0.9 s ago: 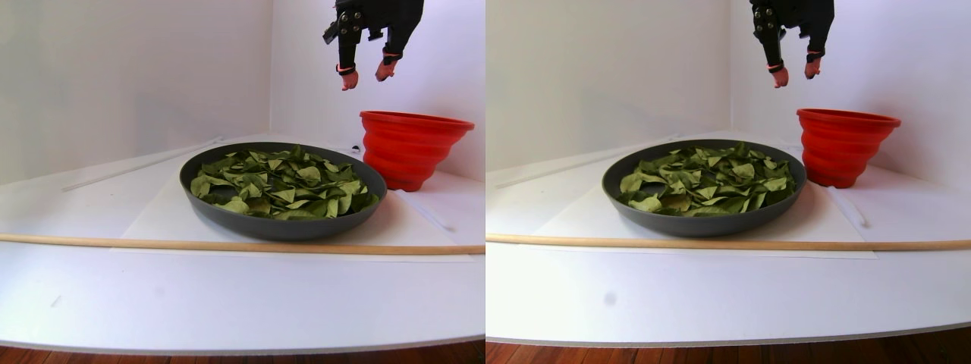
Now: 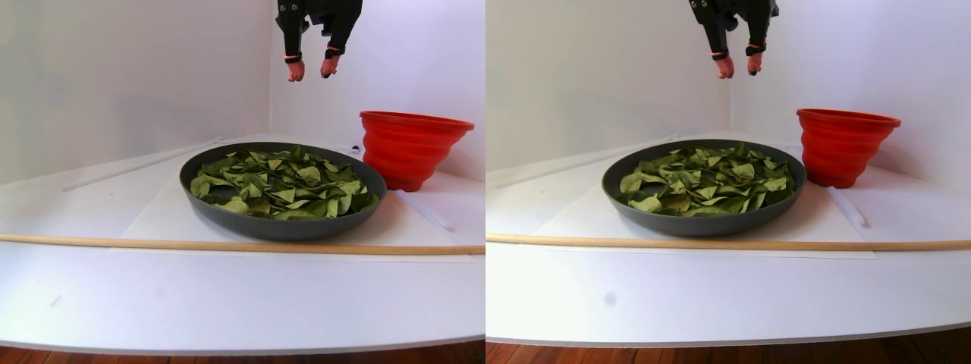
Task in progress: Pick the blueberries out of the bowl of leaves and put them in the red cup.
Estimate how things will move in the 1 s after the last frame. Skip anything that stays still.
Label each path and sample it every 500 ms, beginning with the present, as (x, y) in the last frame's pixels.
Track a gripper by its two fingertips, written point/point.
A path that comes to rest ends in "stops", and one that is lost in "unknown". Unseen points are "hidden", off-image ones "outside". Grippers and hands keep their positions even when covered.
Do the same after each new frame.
black gripper with red fingertips: (294, 80)/(326, 77) (275, 73)/(305, 71) (247, 55)/(278, 56)

